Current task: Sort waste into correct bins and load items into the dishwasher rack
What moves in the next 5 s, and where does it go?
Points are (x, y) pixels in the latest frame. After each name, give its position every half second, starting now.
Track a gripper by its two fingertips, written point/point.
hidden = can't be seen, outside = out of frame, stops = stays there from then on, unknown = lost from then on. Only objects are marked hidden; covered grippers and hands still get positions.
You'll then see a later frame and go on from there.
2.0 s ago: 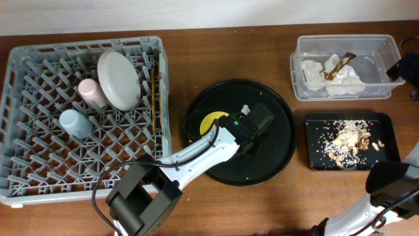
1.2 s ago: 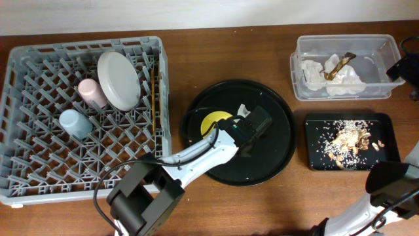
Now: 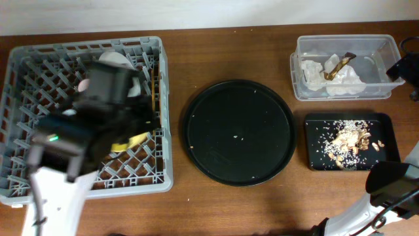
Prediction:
yellow bowl: (128, 136) (136, 125) (135, 127) (135, 127) (131, 134) (128, 143) (126, 148) (126, 150) (122, 145) stops
robot's left gripper: (144, 113)/(144, 113) (137, 114)/(137, 114) (132, 115)/(132, 115) (131, 116)/(131, 116) (127, 117)/(128, 116) (110, 132)/(115, 127) (127, 130)/(127, 130) (127, 146)/(127, 146) (113, 140)/(113, 140) (96, 132)/(96, 132) (88, 179)/(124, 154)

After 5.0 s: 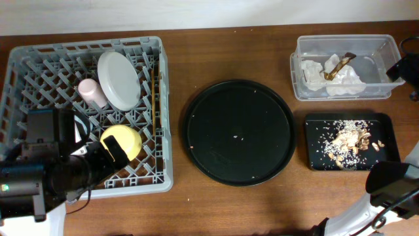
robot's left gripper: (88, 179)/(124, 154) (88, 179)/(124, 155) (105, 149)/(144, 152) (115, 151)/(151, 158) (117, 141)/(154, 150) (118, 142)/(155, 151) (121, 146)/(157, 155) (110, 148)/(147, 152) (107, 149)/(144, 151) stops

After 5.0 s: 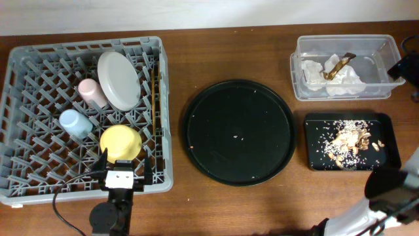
robot's right gripper: (398, 80)/outside (405, 98)/outside outside (361, 137)/(405, 150) (301, 139)/(332, 135) (291, 142)/(323, 135) (298, 144)/(333, 143) stops

